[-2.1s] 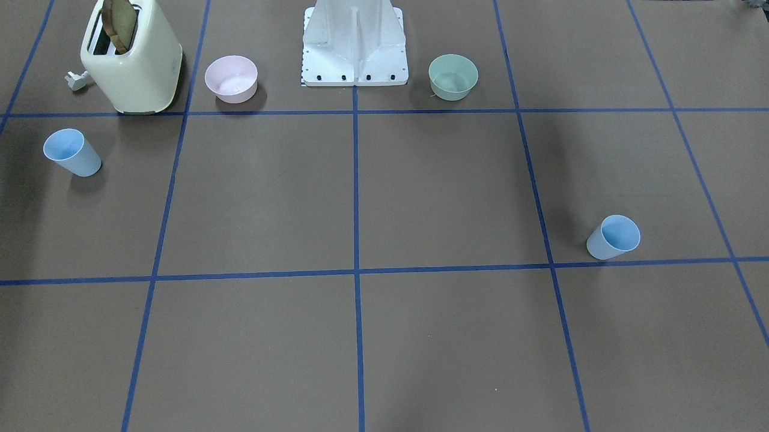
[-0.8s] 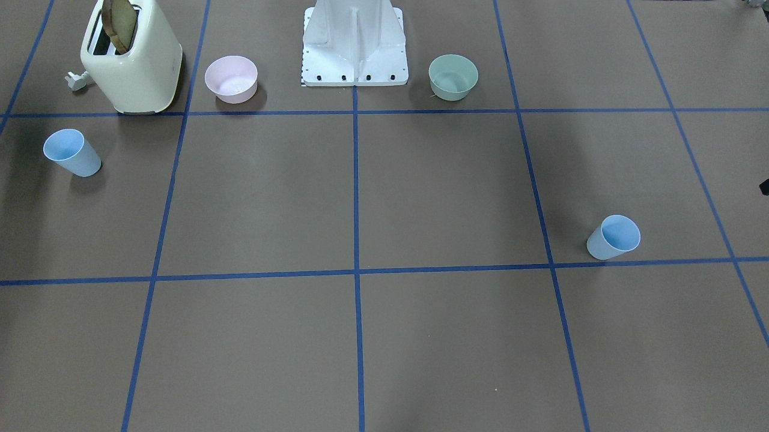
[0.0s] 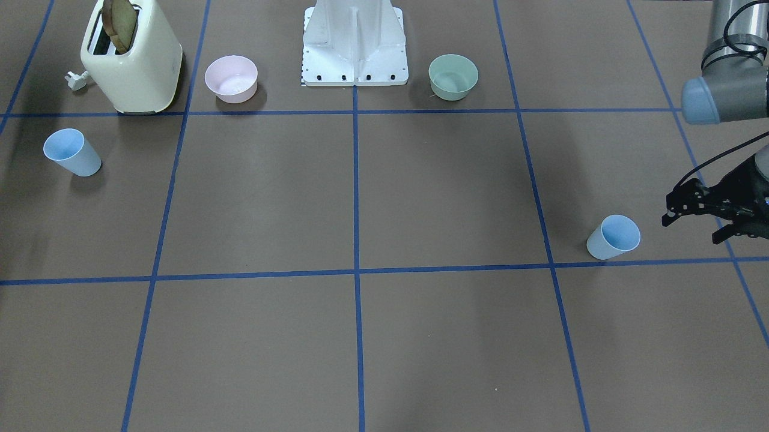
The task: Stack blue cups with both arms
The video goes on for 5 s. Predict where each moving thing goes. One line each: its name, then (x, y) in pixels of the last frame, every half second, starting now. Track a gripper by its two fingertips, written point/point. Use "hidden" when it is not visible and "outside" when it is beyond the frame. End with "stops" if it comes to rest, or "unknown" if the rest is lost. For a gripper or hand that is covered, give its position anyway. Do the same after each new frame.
light blue cup: (614, 238) (614, 238) (614, 238) (614, 238) (614, 238) (614, 238) (607, 236) (601, 234) (595, 232) (584, 231) (565, 232)
robot's left gripper: (713, 239)/(666, 223) (699, 246)/(654, 229) (684, 246)/(640, 230) (675, 251)/(632, 234) (665, 253)/(623, 236) (649, 251)/(624, 242) (631, 247)/(629, 246) (620, 243)/(618, 242) (615, 240)/(614, 240) (605, 239)/(604, 239) (587, 242)/(586, 242)
robot's right gripper: outside (2, 149)/outside (21, 142)/outside (30, 135)/outside (31, 131)/outside (30, 125)/outside (30, 124)/outside (39, 136)/outside (50, 151)/(9, 160) (55, 155)/(13, 163) (58, 155)/(16, 163)

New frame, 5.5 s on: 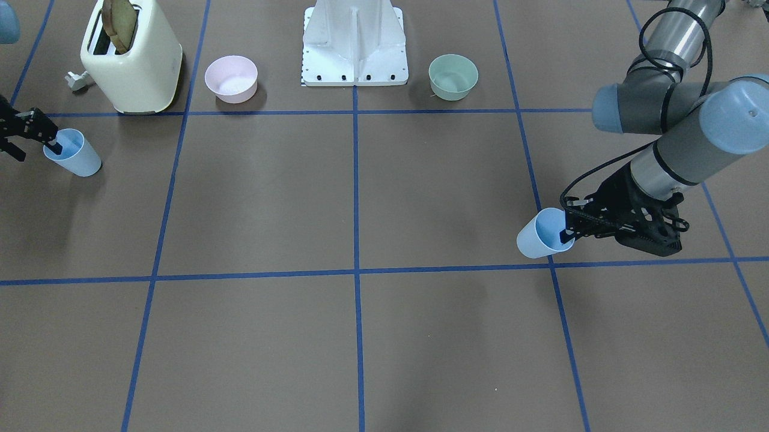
light blue cup: (546, 233) (532, 229) (517, 226) (482, 219) (429, 207) (395, 192) (366, 179) (358, 174) stops
light blue cup: (72, 152) (72, 153) (71, 154) (70, 154) (68, 154) (66, 169) (64, 180) (62, 182) (62, 179) (91, 173) (158, 162)
robot's left gripper: (565, 240)/(564, 240) (554, 235)/(553, 234) (536, 232)/(535, 231) (508, 225)/(506, 225) (446, 211)/(445, 211) (401, 193)/(400, 193) (384, 182)/(383, 181) (377, 178)/(376, 178) (377, 177)/(375, 177) (393, 173)/(361, 168) (449, 186)/(407, 176)
robot's right gripper: (60, 156)/(23, 163) (57, 159)/(35, 163) (51, 161)/(49, 161) (55, 157)/(54, 157) (49, 162)/(47, 162) (46, 179)/(44, 180) (43, 186)/(41, 187) (42, 188)/(40, 188) (40, 187)/(38, 188) (49, 175)/(47, 176) (123, 161)/(121, 161)

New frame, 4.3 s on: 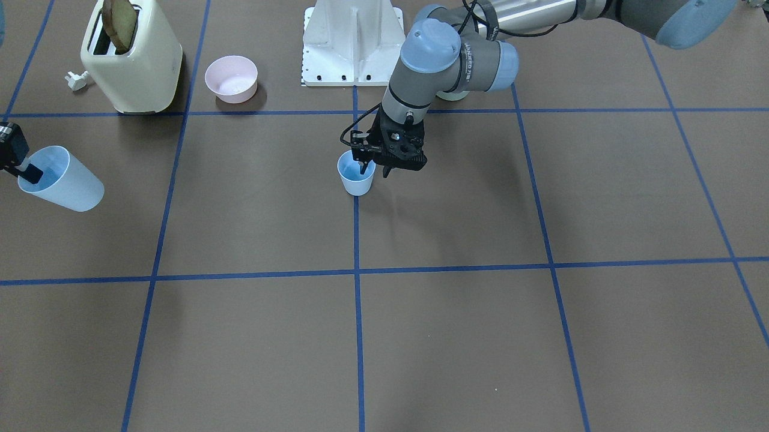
light blue cup: (61, 178) (128, 167) (193, 157) (236, 151) (279, 145) (317, 145) (351, 149) (354, 150) stops
robot's left gripper: (382, 176)/(368, 174) (416, 177)/(375, 169) (496, 198)/(454, 186) (576, 214)/(531, 200) (625, 219)/(579, 204) (653, 220)/(606, 204) (690, 218)/(643, 201) (721, 218)/(674, 199) (750, 216)/(703, 197) stops
robot's right gripper: (41, 183)/(39, 183) (80, 165)/(78, 165) (174, 159)/(172, 159) (231, 152)/(229, 152) (269, 144)/(267, 144) (312, 144)/(310, 143) (332, 146)/(330, 146) (341, 144)/(339, 144) stops

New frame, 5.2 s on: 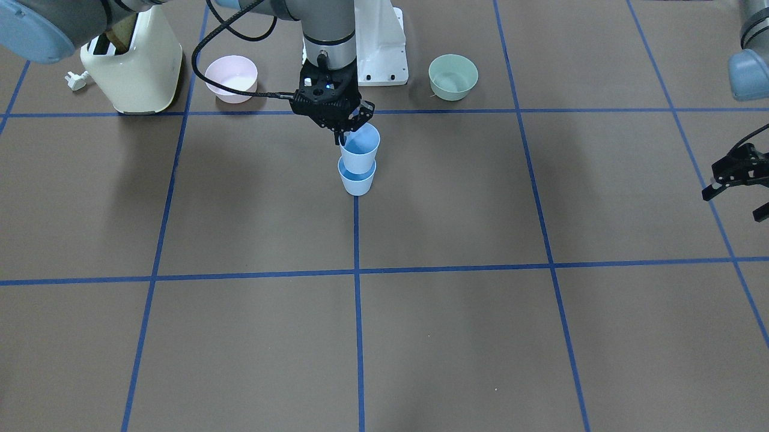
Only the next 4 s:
light blue cup: (359, 148) (359, 156) (358, 163) stops
robot's left gripper: (753, 216)/(706, 197) (753, 217)/(706, 198) (758, 217)/(710, 198) outside/(748, 198) outside outside stops
robot's right gripper: (341, 146)/(339, 145) (344, 148)/(341, 148) (356, 152)/(317, 148) (297, 174)/(244, 172) (141, 213)/(78, 219) outside outside outside outside

